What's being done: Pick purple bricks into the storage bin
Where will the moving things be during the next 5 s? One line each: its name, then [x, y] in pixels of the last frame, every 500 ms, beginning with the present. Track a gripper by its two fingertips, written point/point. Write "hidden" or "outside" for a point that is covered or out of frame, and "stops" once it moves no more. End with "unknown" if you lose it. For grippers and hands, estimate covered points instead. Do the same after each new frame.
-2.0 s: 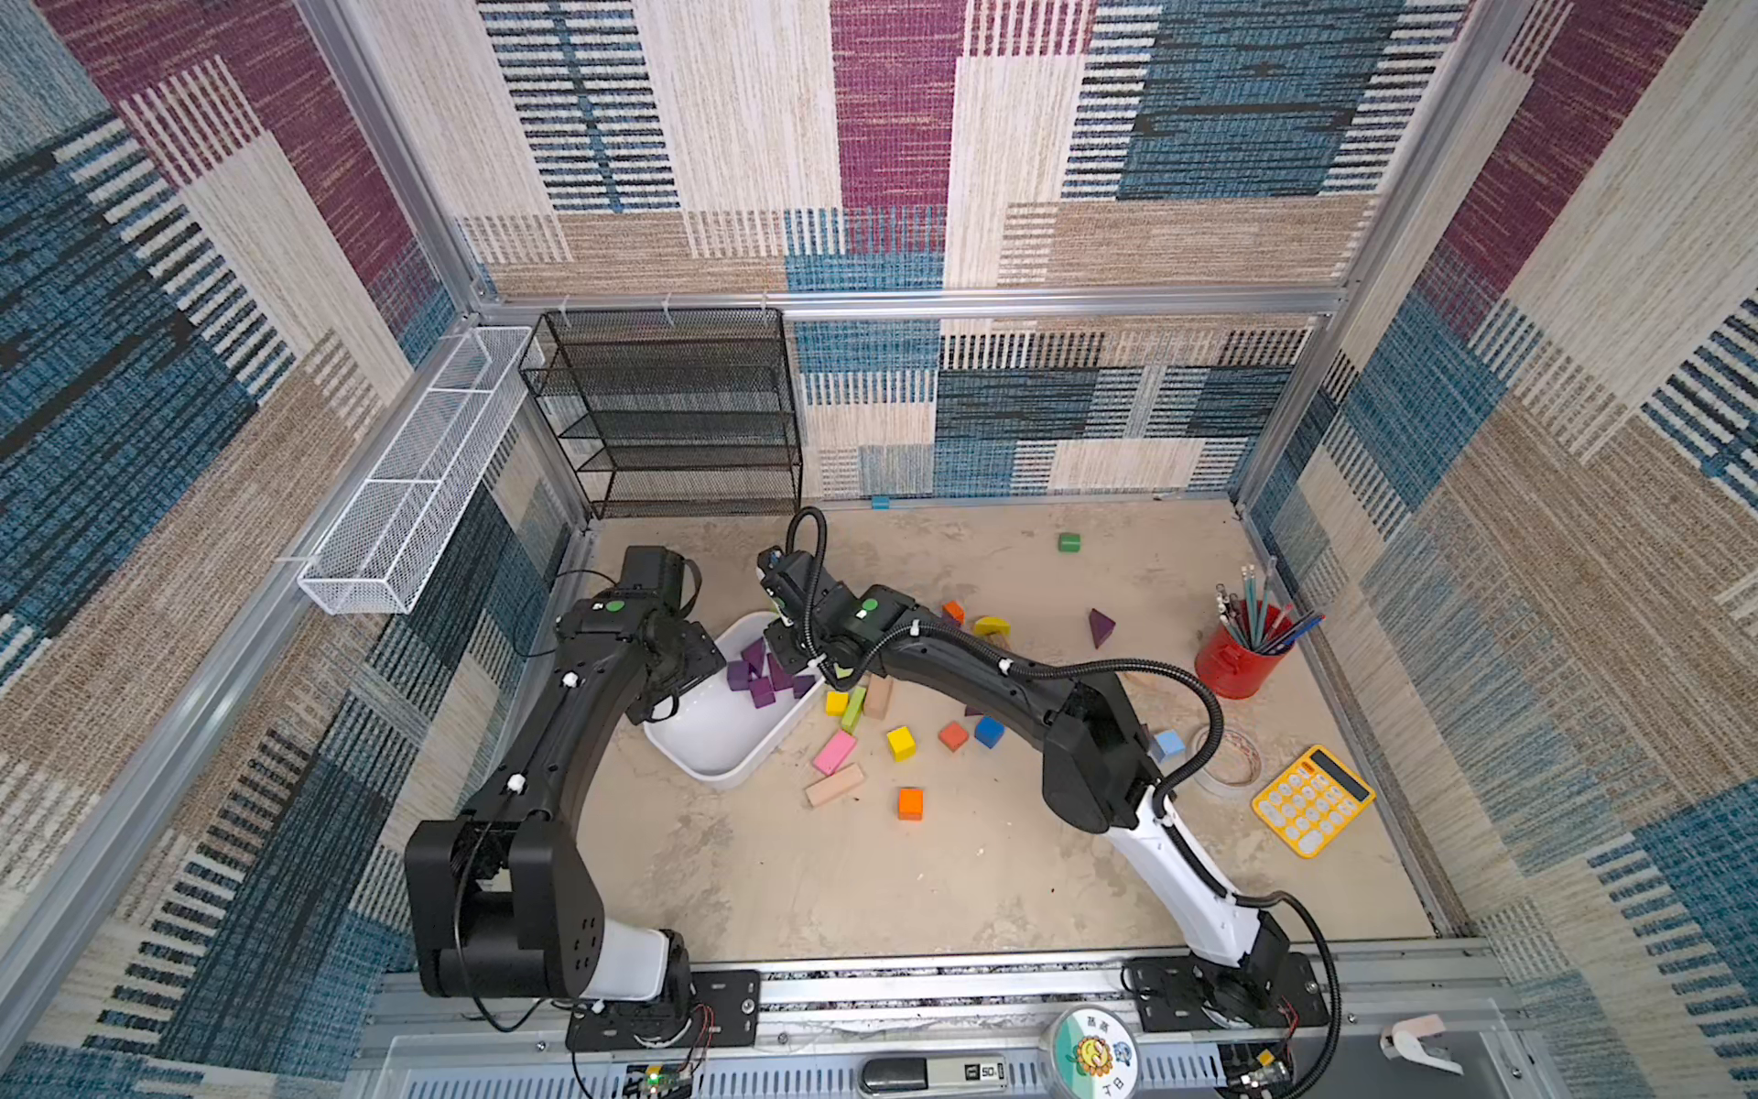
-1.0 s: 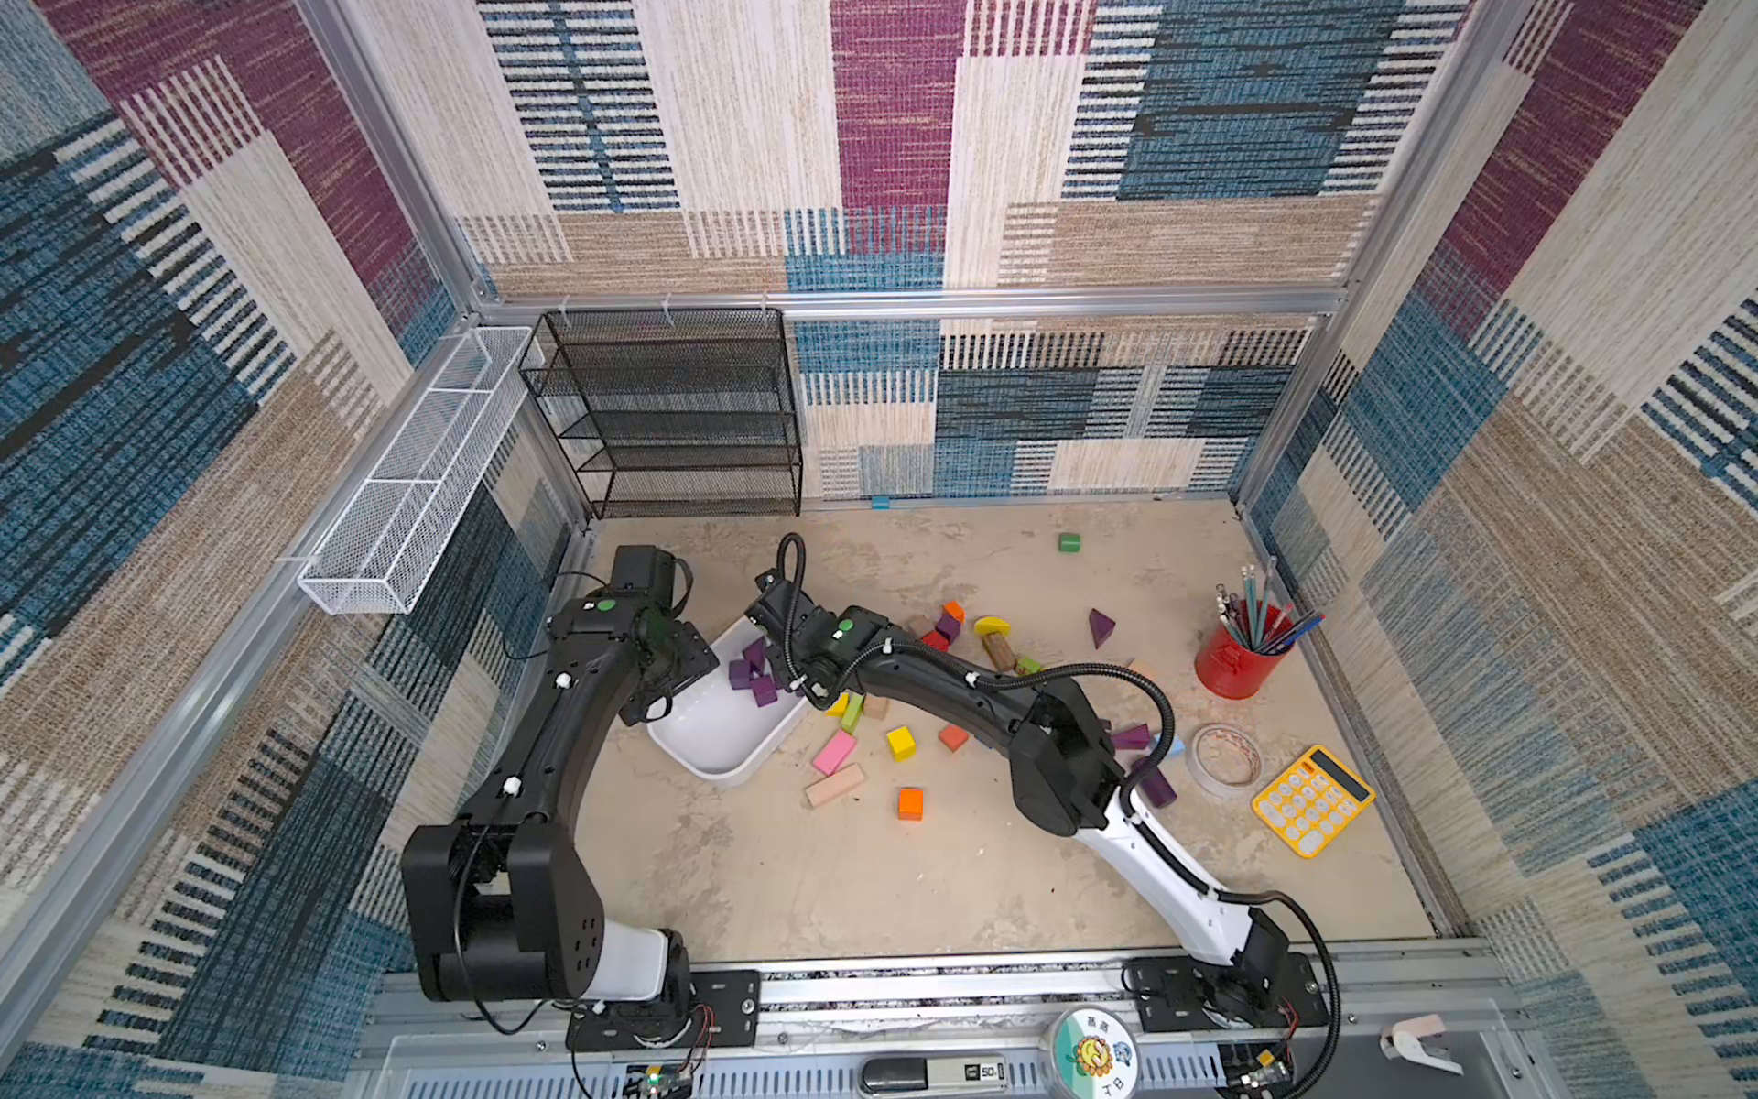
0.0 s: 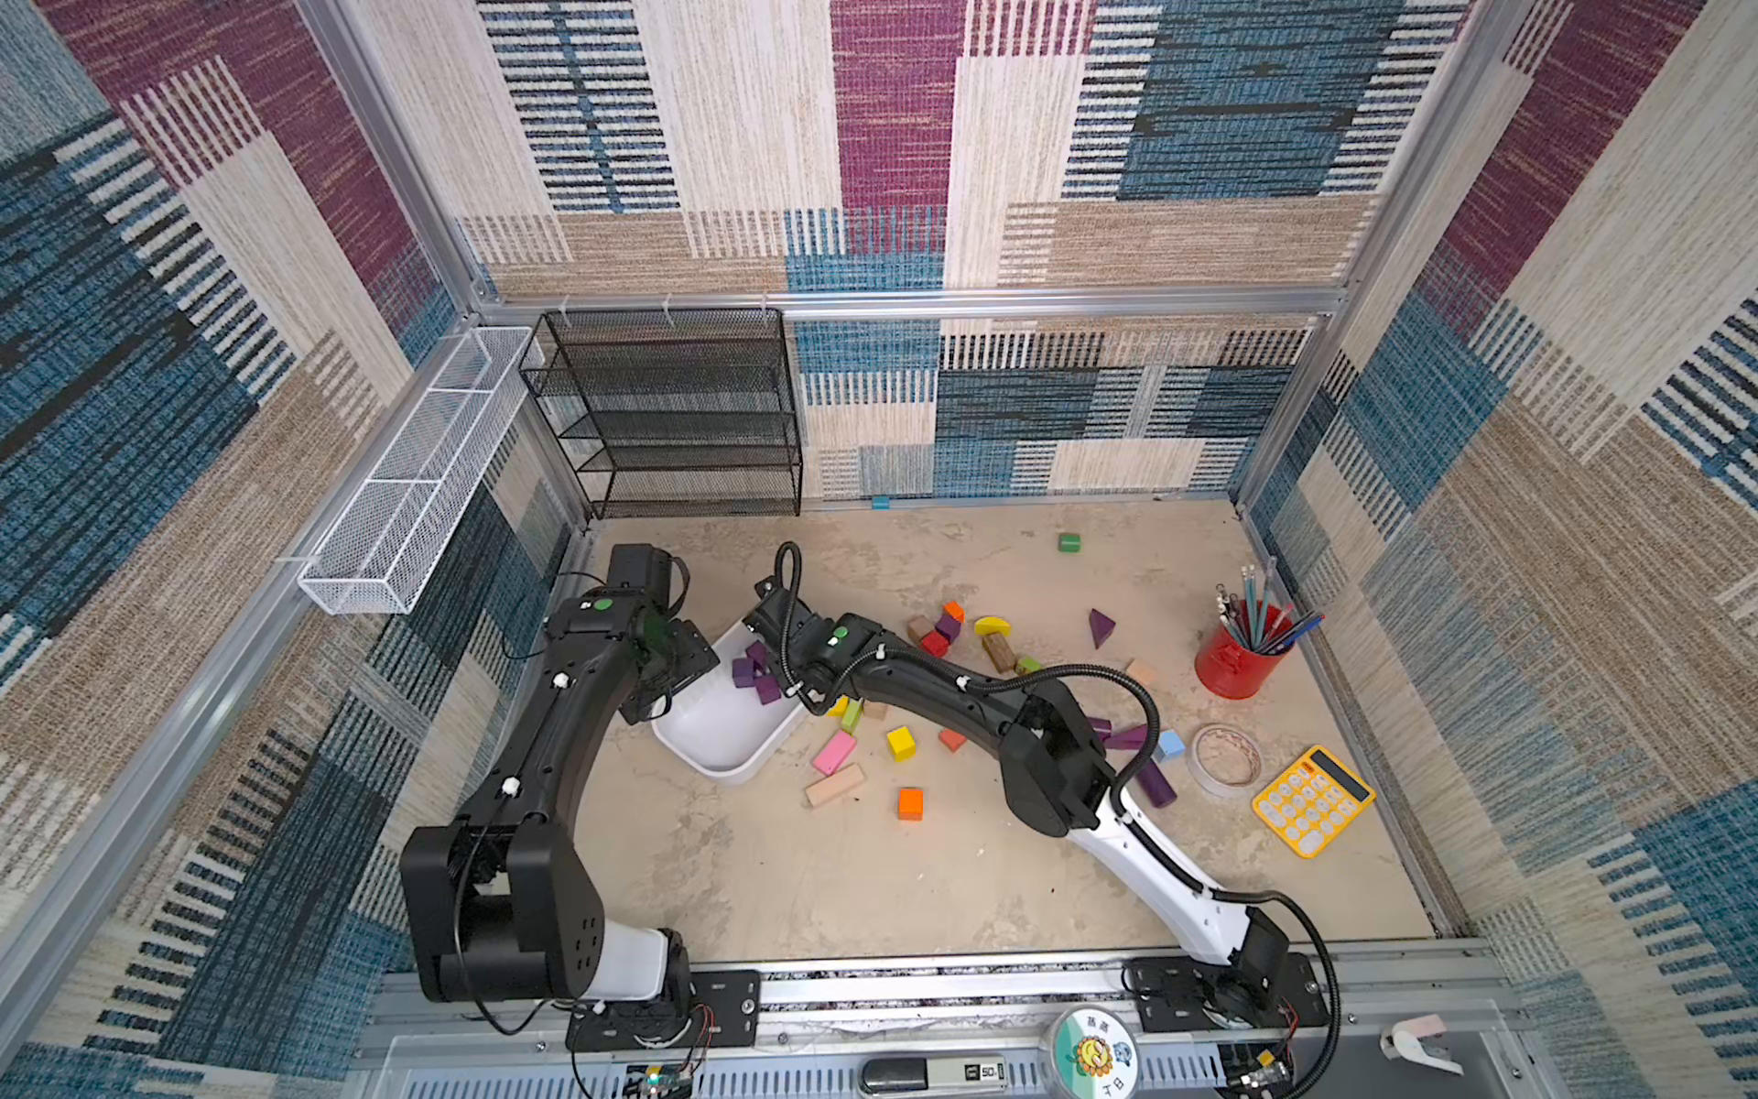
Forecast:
robot's left gripper: [649, 701]/[699, 665] [655, 701]/[704, 665] [662, 700]/[710, 665] [695, 693]/[737, 664] [735, 688]/[778, 665] [775, 689]/[823, 678] [789, 692]/[846, 695] [805, 662]/[867, 677] [858, 629]/[908, 661] [893, 618]/[936, 651] [913, 602]/[953, 634]
robot's right gripper: [790, 656]/[810, 645] [783, 655]/[811, 639] [768, 625]/[804, 607] [776, 599]/[820, 578] [805, 578]/[852, 557] [862, 532]/[915, 519] [860, 470]/[916, 462] [899, 502]/[952, 491] [910, 533]/[958, 525] [956, 516]/[1005, 515] [984, 500]/[1034, 499]

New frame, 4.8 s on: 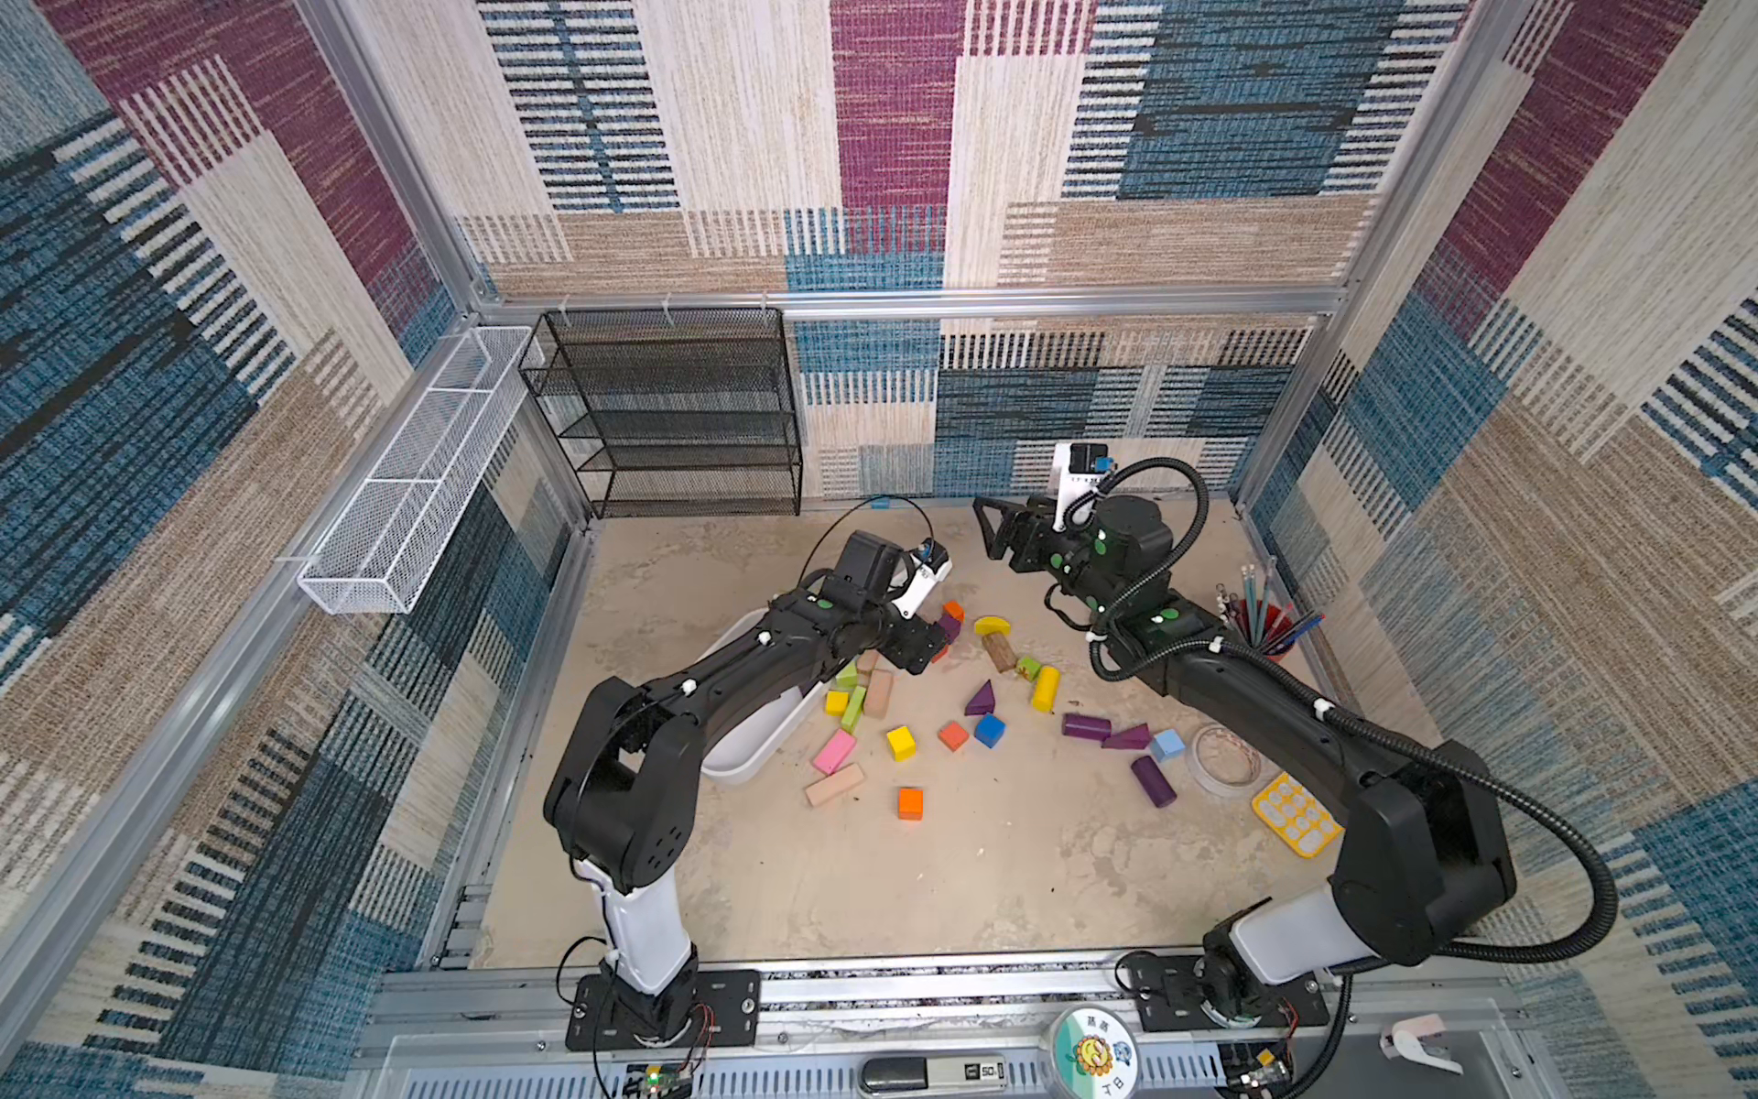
robot's left gripper: [904, 610]/[946, 643] [923, 600]/[959, 630] [931, 605]/[962, 629] [931, 615]/[961, 639] [940, 618]/[968, 641] [939, 621]/[961, 640] [947, 623]/[962, 635] [949, 609]/[964, 621] [939, 608]/[954, 620] [911, 616]/[928, 629] [858, 625]/[877, 635]

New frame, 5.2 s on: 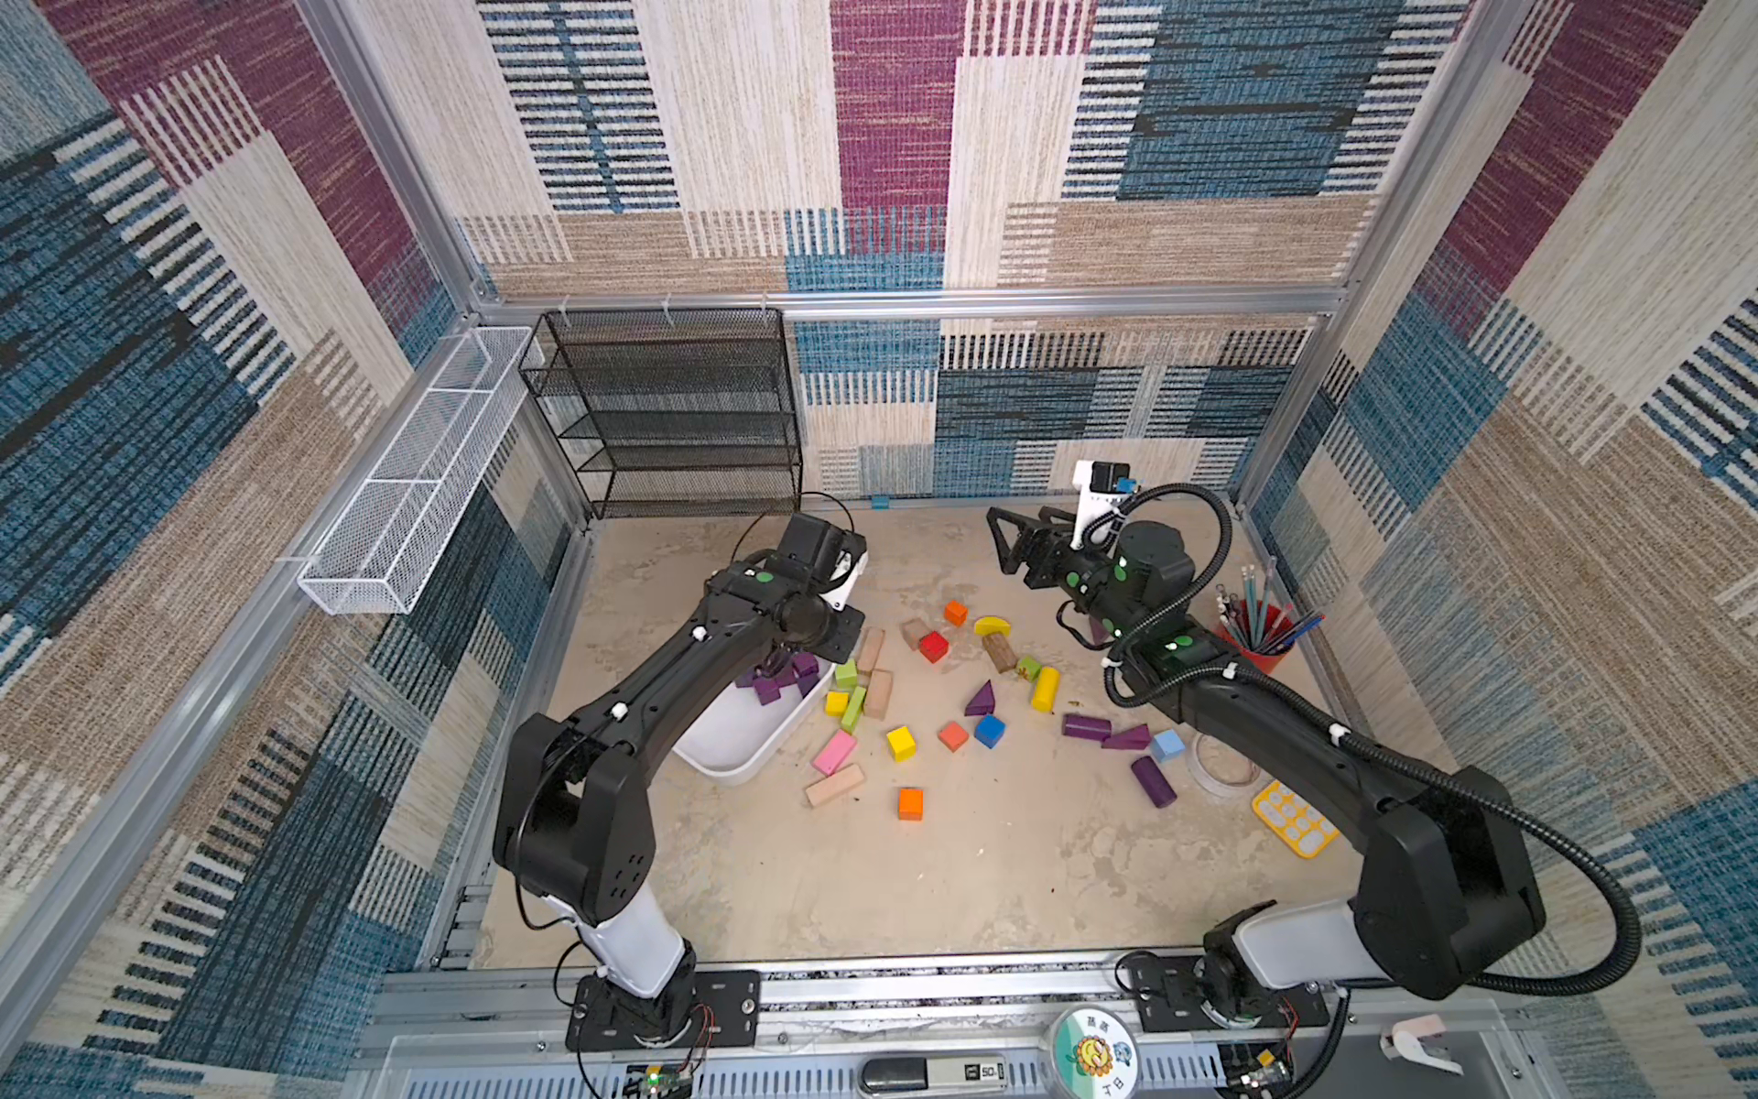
robot's left gripper: [830, 630]/[850, 638] [772, 645]/[794, 648] [725, 655]/[747, 654] [717, 675]/[739, 673] [715, 690]/[737, 688] [717, 694]/[738, 692] [707, 683]/[739, 679] [694, 656]/[740, 650] [724, 642]/[782, 634] [764, 637]/[819, 627] [829, 660]/[879, 655]
robot's right gripper: [991, 512]/[1039, 512] [964, 525]/[1007, 521] [937, 551]/[973, 531] [903, 579]/[939, 547] [901, 587]/[938, 554] [895, 586]/[932, 555] [889, 590]/[925, 558] [886, 576]/[926, 550] [910, 553]/[960, 545] [945, 576]/[1000, 581] [994, 577]/[1056, 581]

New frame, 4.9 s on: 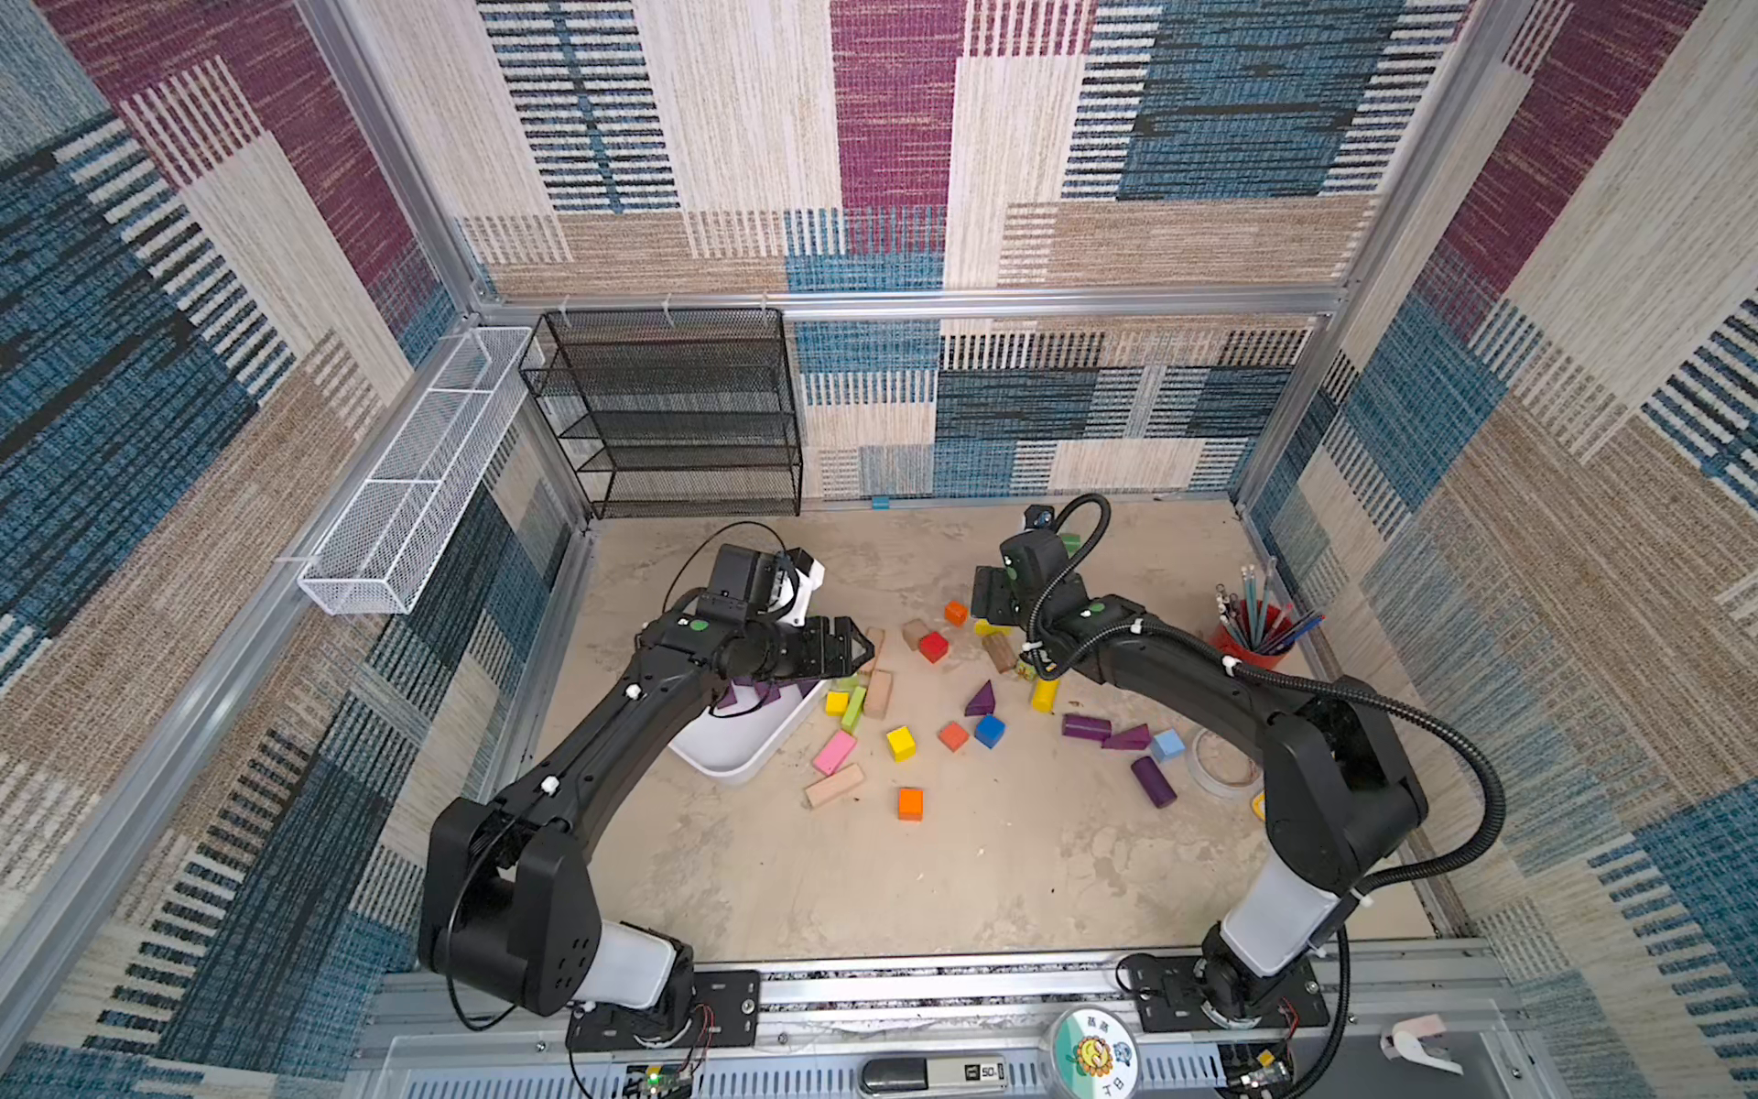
robot's left gripper: [821, 657]/[872, 651] [850, 672]/[897, 669] [880, 686]/[928, 693] [895, 693]/[941, 700] [894, 692]/[940, 698] [895, 692]/[941, 698] [895, 692]/[940, 698] [891, 689]/[936, 694] [871, 671]/[918, 673] [826, 652]/[877, 648] [786, 642]/[845, 628]
robot's right gripper: [982, 580]/[1045, 585] [1033, 583]/[1098, 585] [1060, 585]/[1120, 590] [1070, 597]/[1120, 601] [1080, 606]/[1119, 609] [1087, 619]/[1117, 620] [1092, 623]/[1114, 623] [1094, 618]/[1115, 620] [1094, 616]/[1115, 619] [1083, 606]/[1105, 608] [1048, 601]/[1071, 603]

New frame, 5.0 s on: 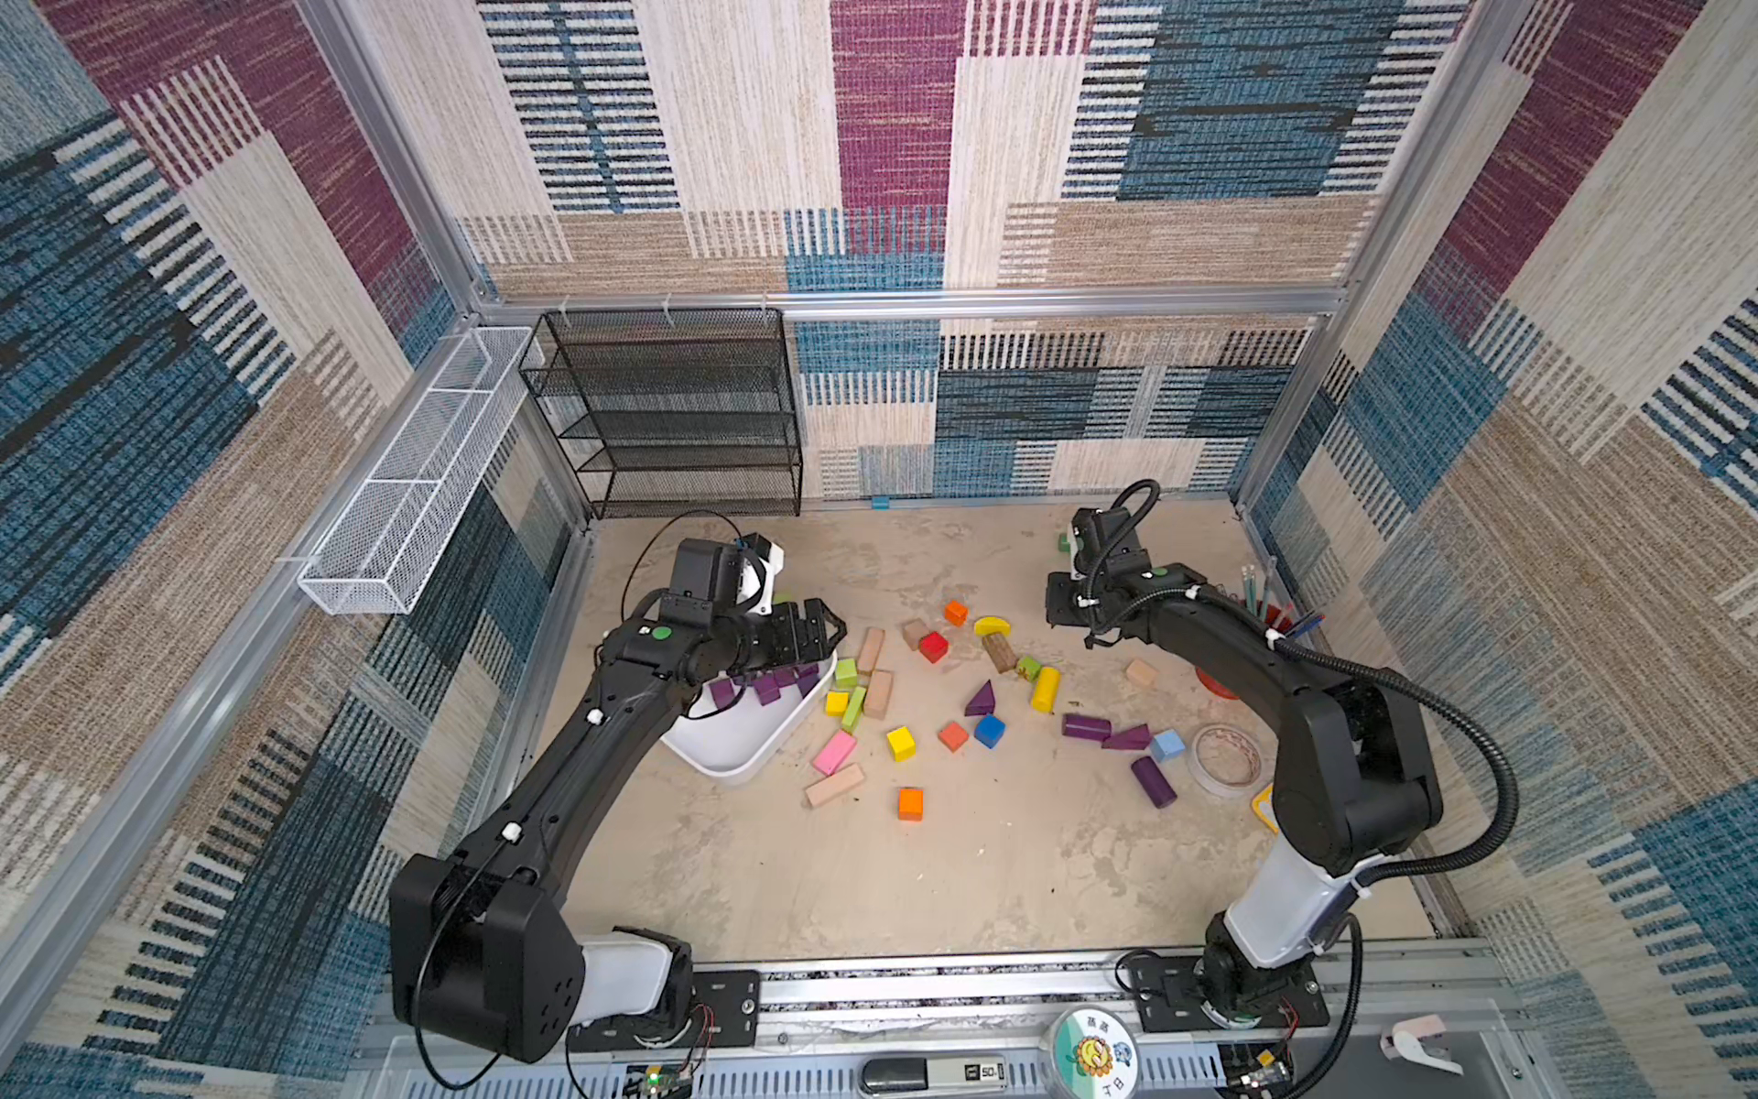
robot's left gripper: [788, 642]/[844, 629] [780, 640]/[838, 622] [760, 635]/[821, 616] [743, 629]/[807, 609] [703, 616]/[773, 594] [663, 615]/[739, 593] [636, 617]/[714, 590] [624, 621]/[702, 591] [628, 620]/[705, 591] [659, 620]/[731, 593] [772, 631]/[843, 627]
robot's right gripper: [1051, 600]/[1073, 601] [1011, 589]/[1033, 589] [957, 593]/[979, 592] [906, 612]/[928, 610] [858, 628]/[881, 624] [796, 651]/[818, 644] [736, 676]/[759, 667] [731, 696]/[756, 685] [751, 671]/[782, 659] [858, 672]/[895, 662] [958, 687]/[1002, 692]

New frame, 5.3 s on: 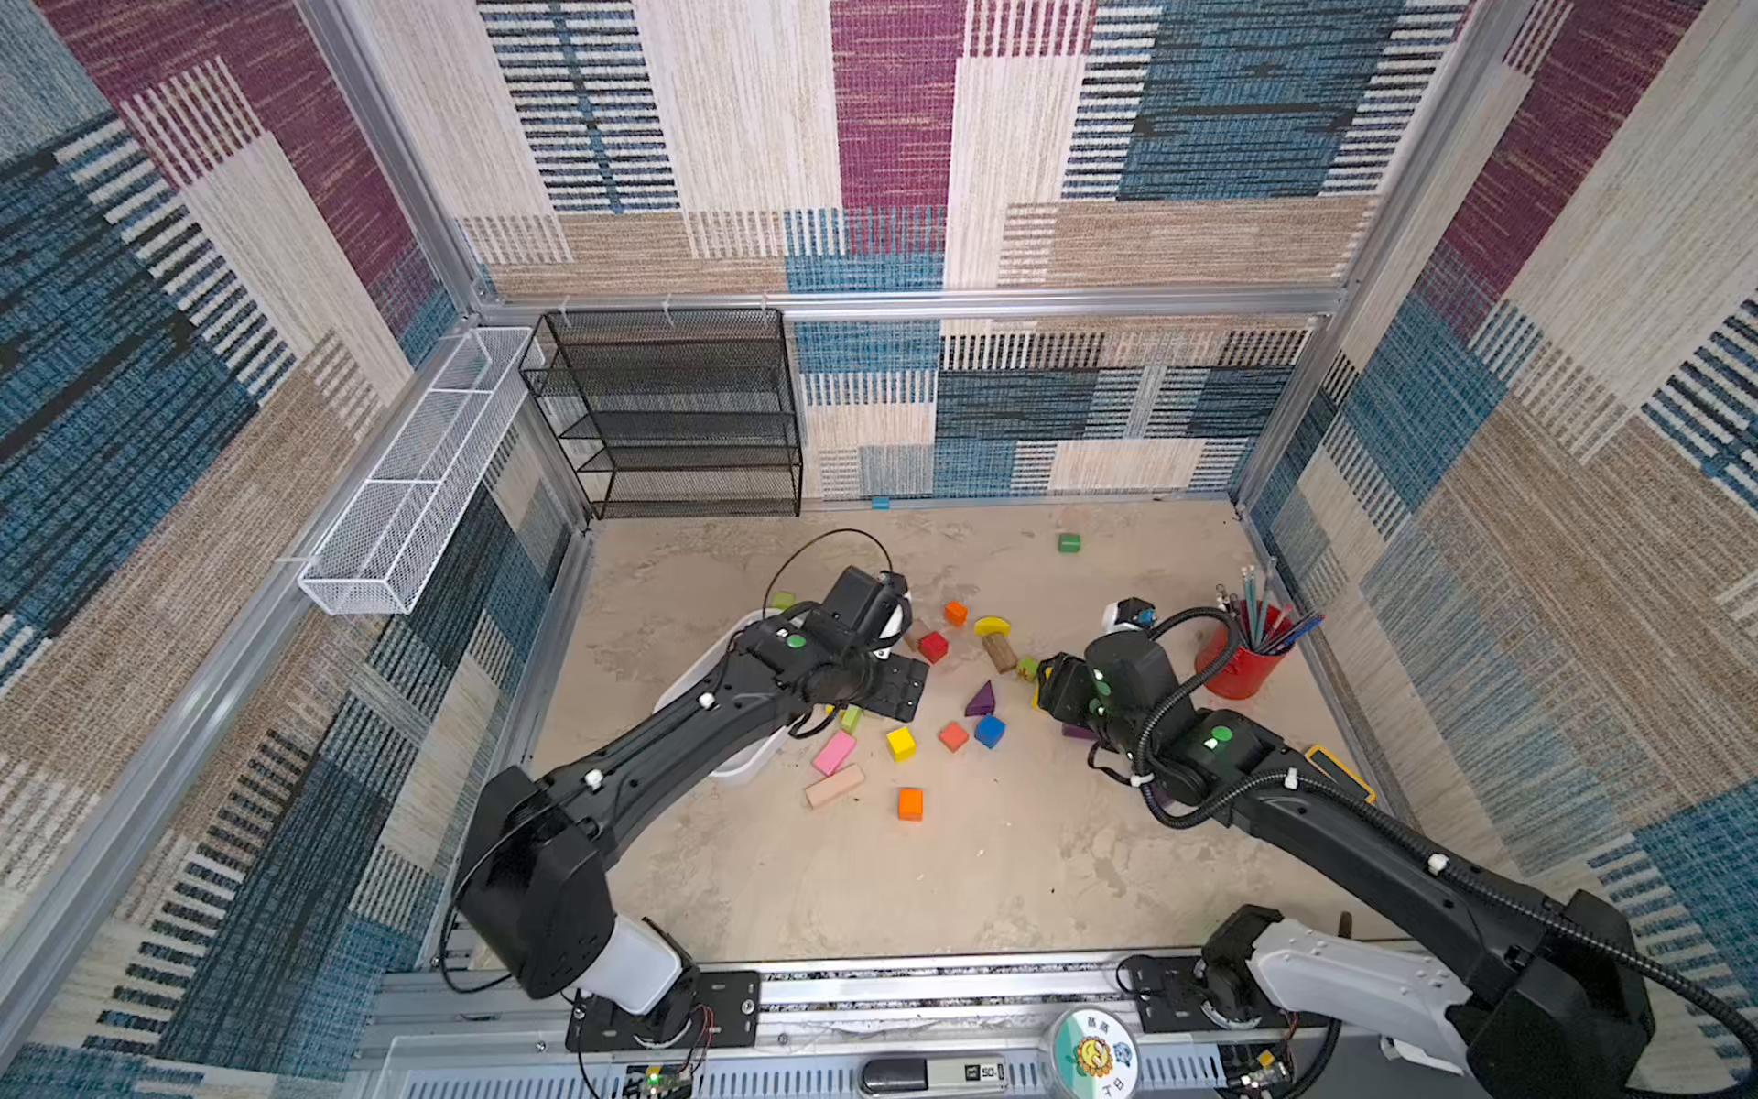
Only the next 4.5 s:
purple wedge brick: [981, 698] hidden hidden hidden hidden hidden hidden hidden [728, 723] [728, 723]
robot's left gripper: [861, 669]/[920, 689] [936, 704]/[987, 743] [970, 688]/[1016, 723] [967, 686]/[1005, 713] [973, 694]/[993, 707] [935, 654]/[955, 664] [785, 667]/[808, 669] [731, 698]/[753, 694] [715, 679]/[767, 664] [761, 663]/[830, 660]
robot's right gripper: [1038, 668]/[1083, 683] [1069, 678]/[1113, 694] [1067, 683]/[1110, 697] [1070, 673]/[1113, 686] [1068, 671]/[1111, 683] [1065, 656]/[1109, 666] [1026, 675]/[1069, 679] [1023, 686]/[1068, 690] [1043, 697]/[1093, 705] [1051, 700]/[1108, 711]

